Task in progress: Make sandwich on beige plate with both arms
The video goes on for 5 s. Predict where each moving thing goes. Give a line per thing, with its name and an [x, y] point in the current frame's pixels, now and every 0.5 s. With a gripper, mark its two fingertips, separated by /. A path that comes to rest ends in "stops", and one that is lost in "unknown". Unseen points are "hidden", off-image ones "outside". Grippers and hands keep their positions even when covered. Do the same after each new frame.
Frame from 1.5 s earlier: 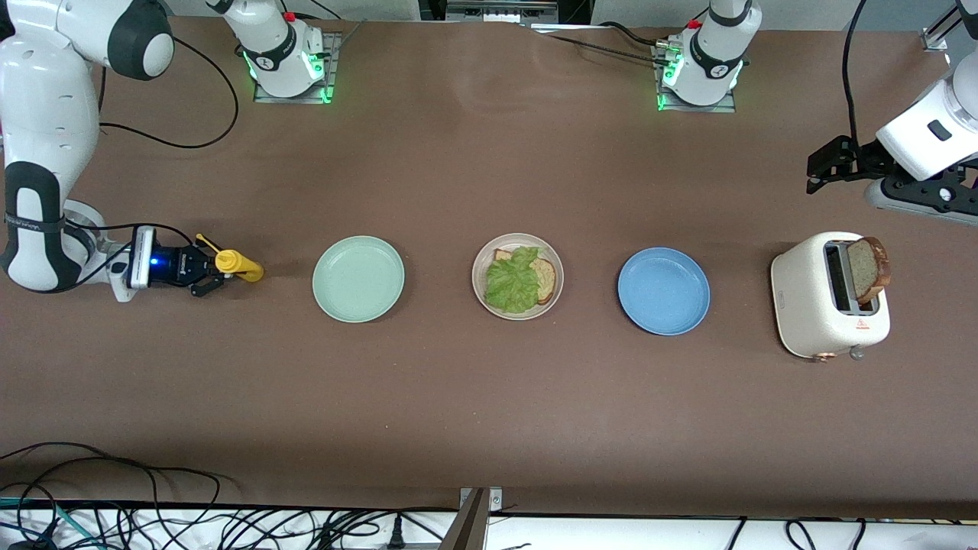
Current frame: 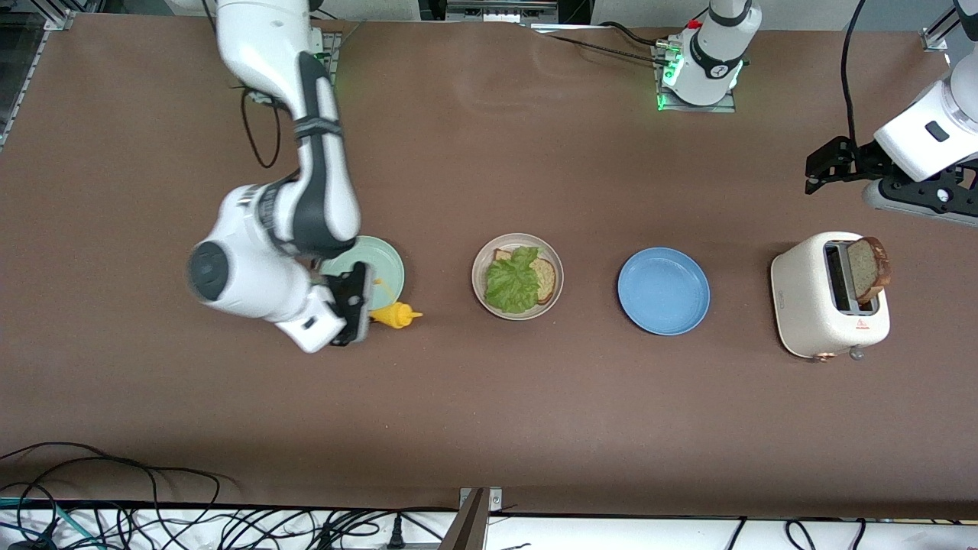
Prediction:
yellow mustard bottle: [391, 315] [411, 300] [432, 285] [439, 278] [434, 274] [387, 274] [302, 273] [242, 271] [198, 265] [201, 266] [214, 271]
robot's left gripper: [811, 188]/[875, 201] [810, 189]/[874, 202] [807, 194]/[870, 207] [810, 218]/[873, 230] [832, 258]/[895, 267] [867, 276]/[931, 281] [886, 278]/[952, 281] [908, 280]/[970, 278] [884, 273]/[938, 270] [857, 269]/[897, 266] [869, 270]/[878, 269]
robot's right gripper: [370, 317]/[371, 315] [408, 302]/[408, 300] [422, 287]/[422, 285] [431, 280]/[431, 278] [434, 278]/[434, 276] [378, 276]/[378, 274] [289, 271]/[290, 269] [209, 274]/[209, 272] [198, 267]/[198, 265] [211, 270]/[211, 268] [219, 275]/[219, 273]

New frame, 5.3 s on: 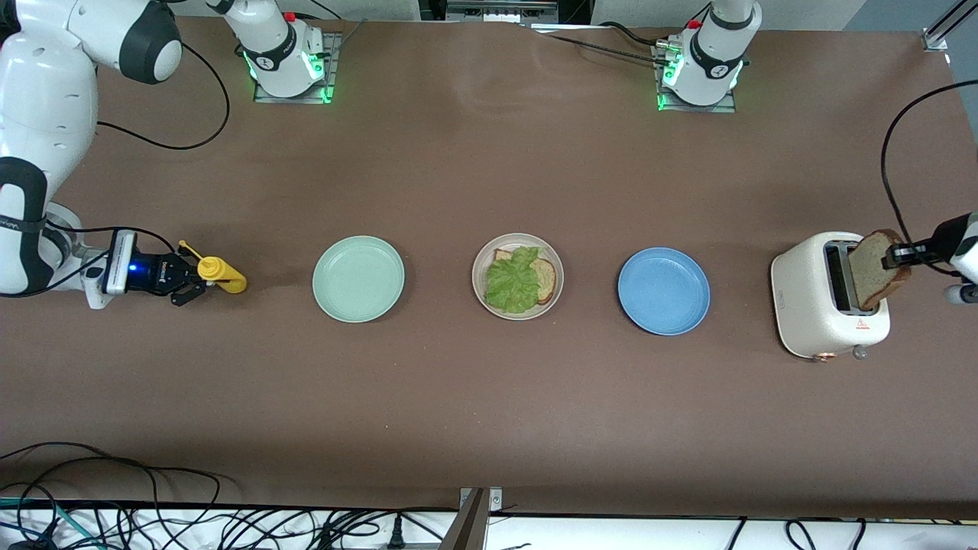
toasted bread slice: [877, 269] [772, 261] [675, 259] [588, 266] [501, 272] [497, 275] [510, 277] [523, 280] stops
robot's left gripper: [885, 263]/[892, 263] [843, 237]/[849, 239] [645, 242]/[650, 244] [530, 251]/[534, 252] [495, 270]/[498, 271] [518, 272]/[523, 273] [528, 276]/[552, 277] [601, 287]/[635, 292] [684, 294]/[730, 305] [746, 225]/[808, 237] [801, 215]/[865, 224]
robot's right gripper: [229, 278]/[229, 276] [238, 278]/[238, 276] [233, 289]/[236, 265] [207, 284]/[211, 259] [140, 297]/[145, 255] [117, 304]/[121, 258] [112, 309]/[117, 264] [135, 323]/[148, 282] [155, 320]/[186, 284] [76, 273]/[132, 254] [63, 228]/[122, 230]

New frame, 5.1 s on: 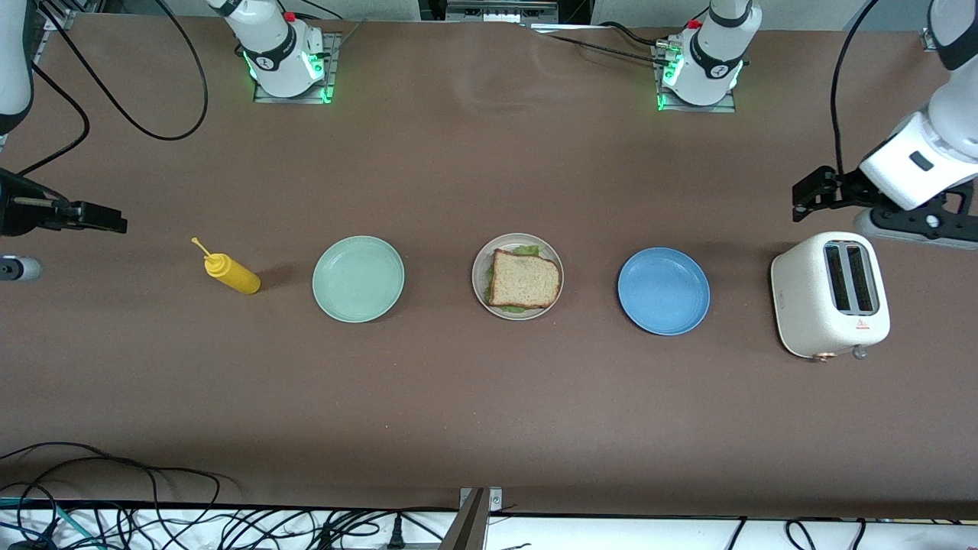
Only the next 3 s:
robot's left gripper: [796, 215]/[859, 224] [789, 200]/[854, 211] [801, 197]/[864, 206] [814, 199]/[878, 205] [827, 201]/[891, 204] stops
robot's right gripper: [63, 223]/[122, 226] [76, 203]/[128, 212] [73, 209]/[127, 217] [64, 215]/[121, 223] [53, 222]/[114, 229] stops

